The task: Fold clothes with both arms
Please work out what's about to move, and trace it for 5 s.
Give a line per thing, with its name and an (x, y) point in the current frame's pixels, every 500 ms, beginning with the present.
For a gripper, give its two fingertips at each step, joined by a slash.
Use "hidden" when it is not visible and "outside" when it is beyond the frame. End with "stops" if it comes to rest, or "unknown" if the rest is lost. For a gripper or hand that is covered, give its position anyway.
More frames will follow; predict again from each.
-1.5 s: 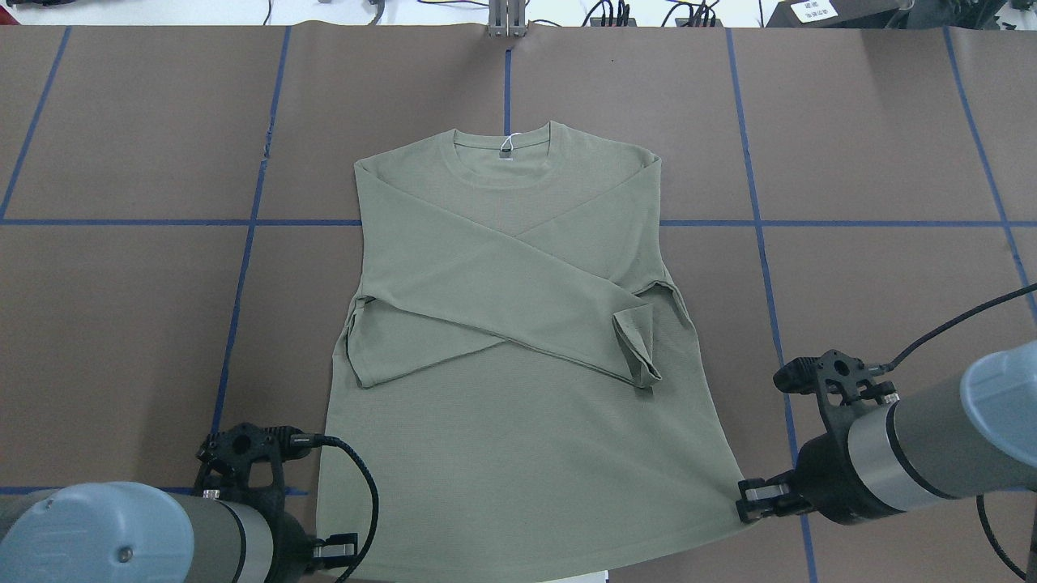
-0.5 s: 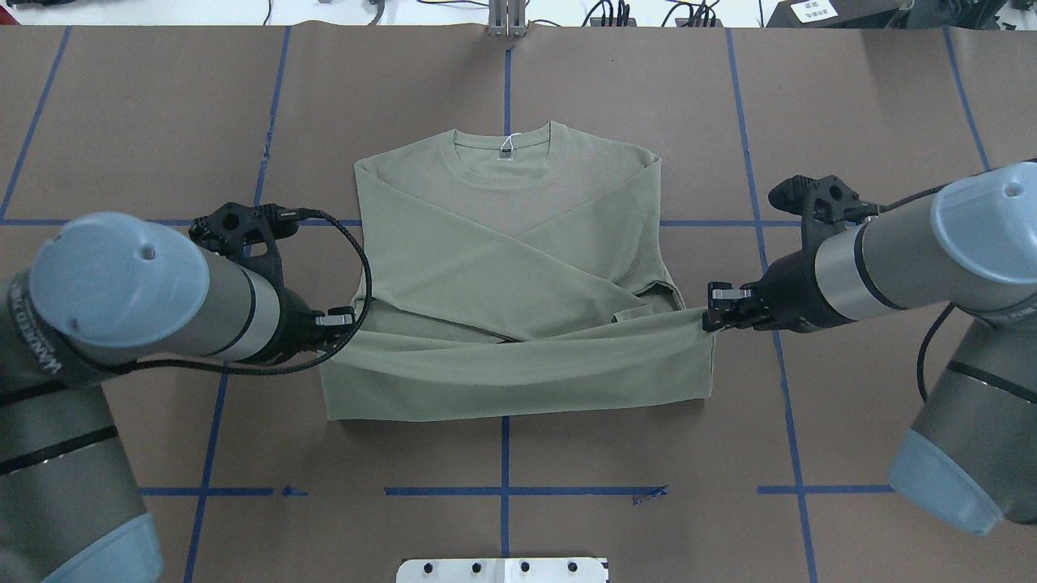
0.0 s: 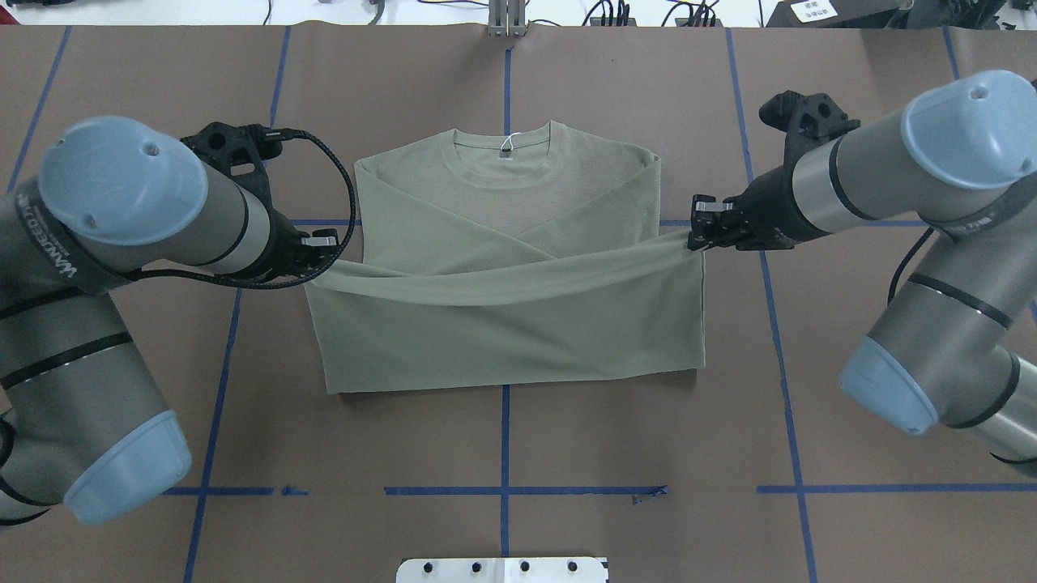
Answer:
olive green long-sleeve shirt: (510, 269) (509, 256) (508, 243) stops
robot's left gripper: (302, 240)/(306, 239) (319, 177)/(322, 176) (320, 169)/(323, 169) (318, 164)/(321, 163) (329, 157)/(332, 156) (334, 154)/(337, 154) (324, 156)/(352, 146) (310, 159)/(364, 139) stops
robot's right gripper: (684, 209)/(686, 209) (667, 158)/(670, 159) (668, 149)/(671, 150) (677, 136)/(679, 137) (670, 132)/(672, 133) (662, 143)/(666, 145) (649, 136)/(684, 149) (644, 168)/(696, 187) (660, 254)/(714, 267) (658, 293)/(712, 304) (668, 307)/(689, 311)

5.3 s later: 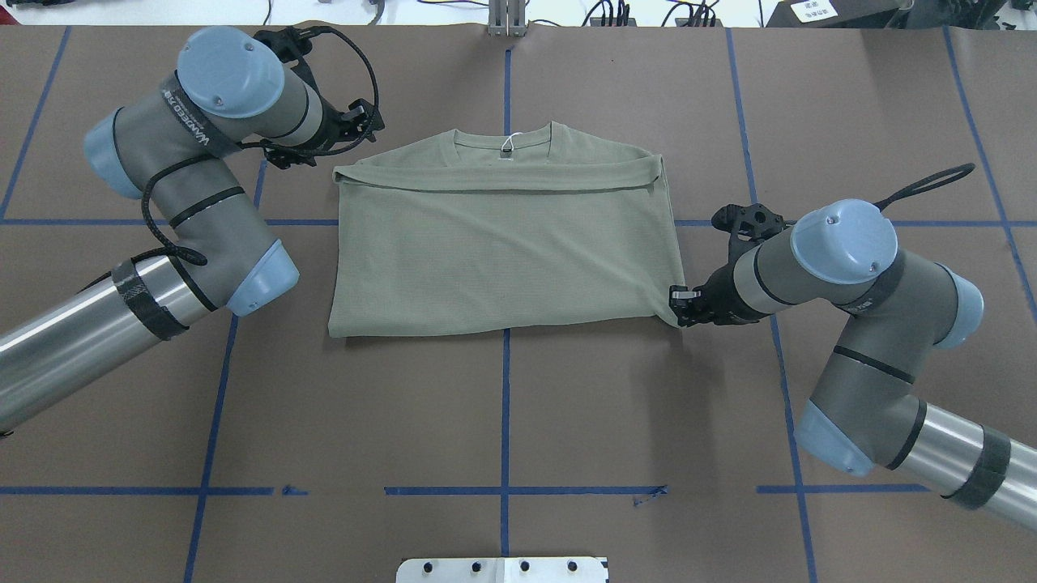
olive green long-sleeve shirt: (507, 235) (559, 286) (622, 362) (655, 405) (655, 405) (655, 405) (655, 405) (655, 405) (627, 384) (580, 348) (539, 313)
robot's left gripper: (314, 158)/(368, 137) (317, 156)/(372, 134) (319, 156)/(374, 134) (342, 178)/(398, 158) (396, 296)/(452, 273) (434, 417)/(486, 388) (443, 415)/(484, 390) (445, 397)/(470, 382) (441, 363)/(445, 361) (393, 276)/(396, 274) (386, 186)/(390, 185)
robot's right gripper: (682, 321)/(684, 322) (720, 402)/(722, 402) (789, 563)/(790, 563) outside (713, 500)/(778, 510) (716, 413)/(778, 431) (714, 403)/(776, 421) (714, 402)/(776, 421) (715, 401)/(777, 420) (712, 398)/(774, 417) (708, 395)/(769, 413)

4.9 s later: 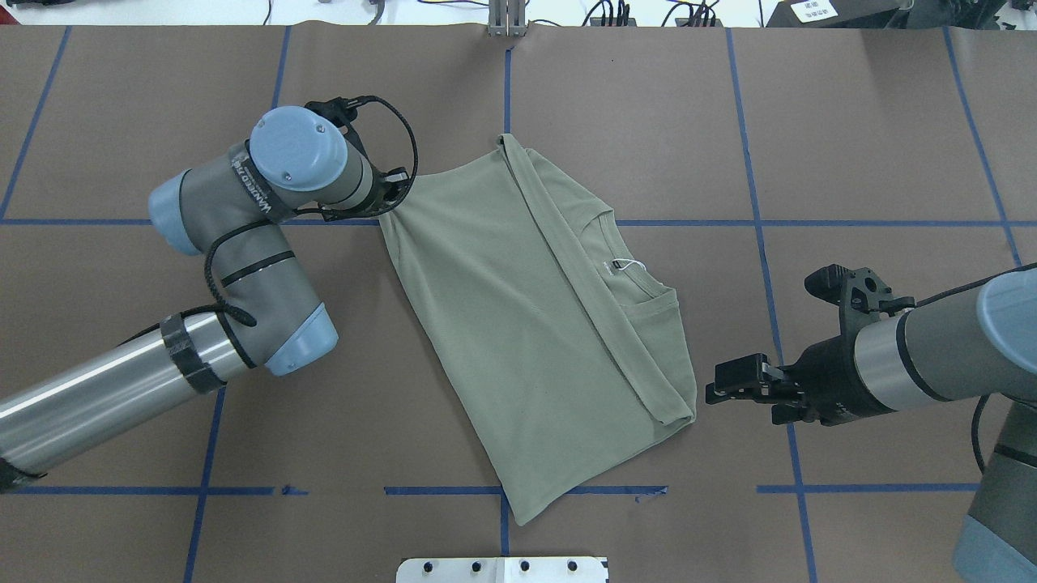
olive green long-sleeve shirt: (540, 317) (532, 284) (528, 275) stops
robot's left gripper: (383, 195)/(386, 194) (428, 137)/(431, 136) (434, 118)/(451, 113) (382, 107)/(434, 97) (339, 137)/(393, 131) (331, 209)/(392, 203) (339, 249)/(402, 242) (342, 258)/(404, 250) (347, 268)/(409, 258) (351, 274)/(413, 263) (357, 278)/(419, 267)
robot's right gripper: (708, 395)/(769, 414) (708, 392)/(769, 411) (705, 379)/(765, 398) (673, 362)/(734, 374) (597, 347)/(660, 340) (556, 376)/(615, 355) (557, 408)/(593, 387) (563, 406)/(592, 382) (570, 405)/(593, 384) (571, 412)/(590, 394) (576, 413)/(594, 396)

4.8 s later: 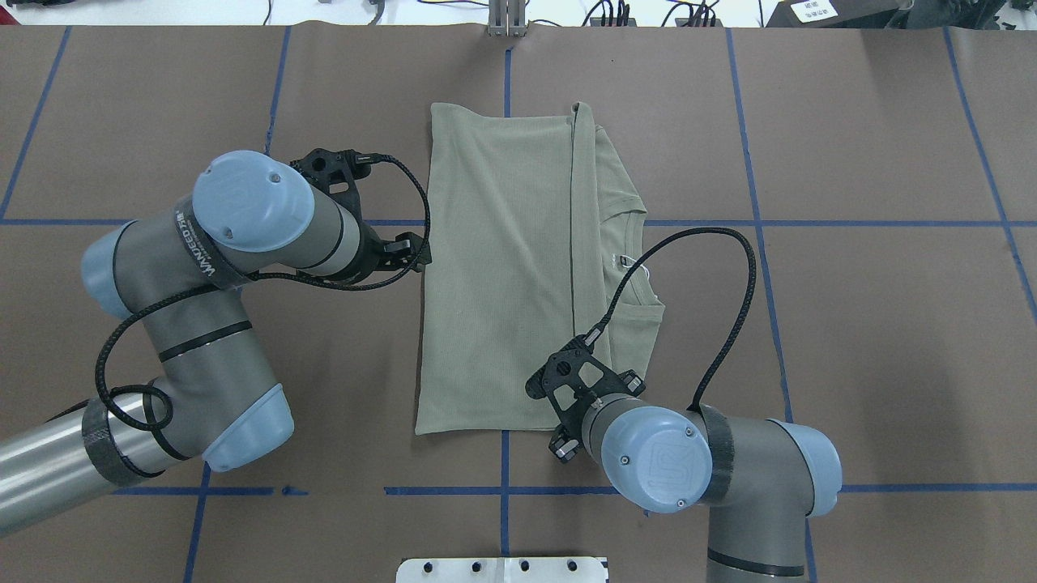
olive green long-sleeve shirt: (528, 275) (528, 275) (528, 275) (532, 278) (556, 301) (574, 317) stops
robot's left gripper: (354, 276)/(416, 265) (360, 280)/(421, 269) (361, 281)/(422, 269) (362, 281)/(424, 269) (364, 281)/(426, 270) (370, 280)/(432, 269) (380, 291)/(443, 279) (390, 289)/(454, 277) stops
robot's right gripper: (573, 413)/(592, 396) (579, 410)/(592, 397) (587, 402)/(588, 401) (615, 401)/(616, 400) (708, 449)/(710, 449) (692, 441)/(707, 441) (661, 374)/(720, 376) (613, 310)/(675, 304) (618, 277)/(674, 261) (632, 263)/(685, 244) (631, 267)/(684, 248)

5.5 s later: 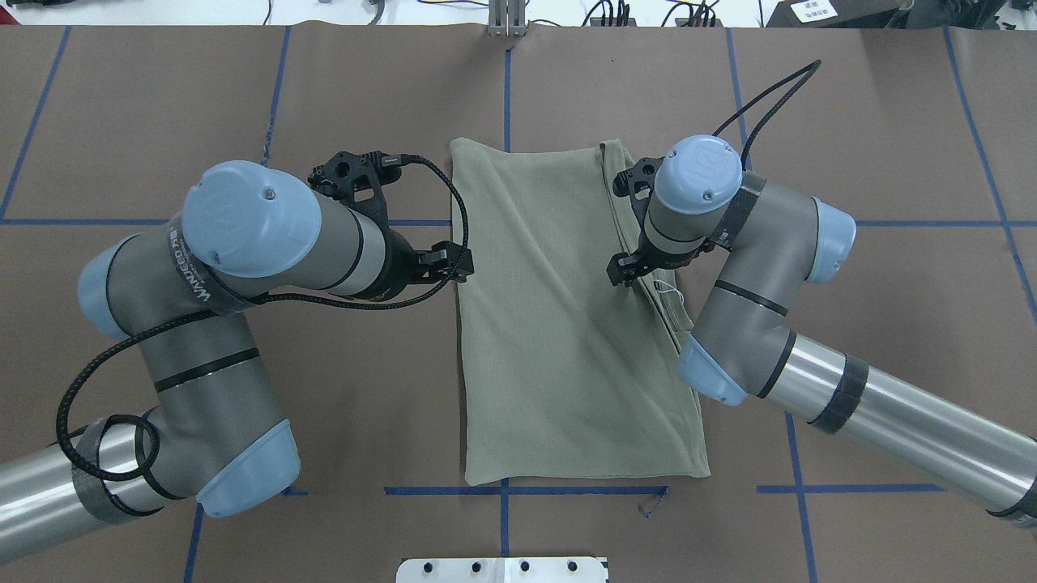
robot's left gripper: (395, 286)/(460, 274) (395, 287)/(460, 274) (399, 287)/(464, 274) (399, 287)/(464, 274) (398, 287)/(463, 274) (399, 287)/(464, 274) (400, 287)/(465, 274) (407, 315)/(470, 297) (439, 432)/(498, 405) (448, 458)/(504, 434) (470, 448)/(520, 427)
robot's right gripper: (628, 281)/(681, 261) (645, 268)/(697, 248) (679, 247)/(730, 223) (632, 209)/(684, 187) (620, 214)/(670, 193) (625, 214)/(675, 193) (659, 187)/(708, 165) (658, 169)/(710, 150) (684, 205)/(741, 196) (690, 216)/(750, 212) (691, 218)/(751, 214)

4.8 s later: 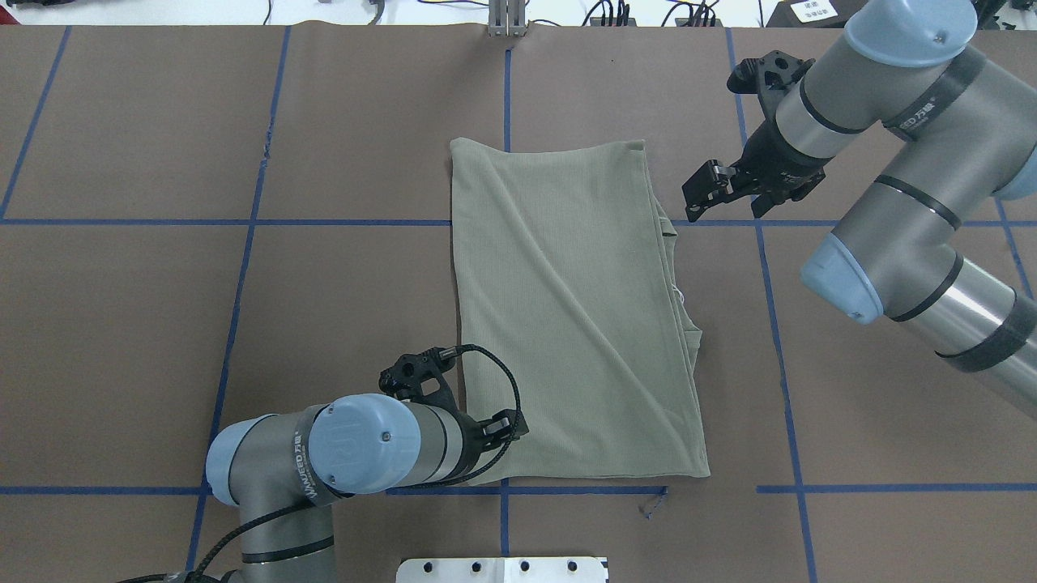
robot's left gripper: (462, 452)/(516, 430) (471, 447)/(520, 427) (467, 450)/(518, 430) (469, 451)/(514, 432) (478, 457)/(504, 447) (491, 459)/(500, 455) (499, 457)/(501, 457) (499, 449)/(500, 449) (492, 434)/(494, 434) stops
robot's right gripper: (691, 217)/(751, 213) (691, 219)/(751, 215) (690, 222)/(750, 218) (689, 223)/(749, 219) (689, 225)/(748, 220) (687, 227)/(746, 222) (670, 251)/(732, 254) (638, 314)/(701, 328) (626, 379)/(687, 407) (627, 410)/(683, 444) (638, 420)/(693, 456)

